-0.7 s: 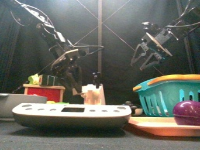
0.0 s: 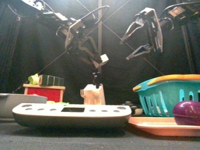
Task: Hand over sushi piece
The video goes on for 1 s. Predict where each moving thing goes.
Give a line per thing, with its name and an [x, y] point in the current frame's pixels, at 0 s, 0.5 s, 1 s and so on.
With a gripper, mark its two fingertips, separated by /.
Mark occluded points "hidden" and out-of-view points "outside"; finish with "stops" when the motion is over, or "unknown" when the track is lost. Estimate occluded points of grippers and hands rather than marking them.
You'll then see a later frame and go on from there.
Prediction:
white sushi piece: [101, 61] [106, 57] [111, 57]
left gripper: [101, 62]/[97, 65] [106, 59]/[102, 61] [111, 59]/[107, 62]
right gripper: [121, 44]/[127, 59] [116, 47]/[123, 64] [112, 49]/[119, 66]

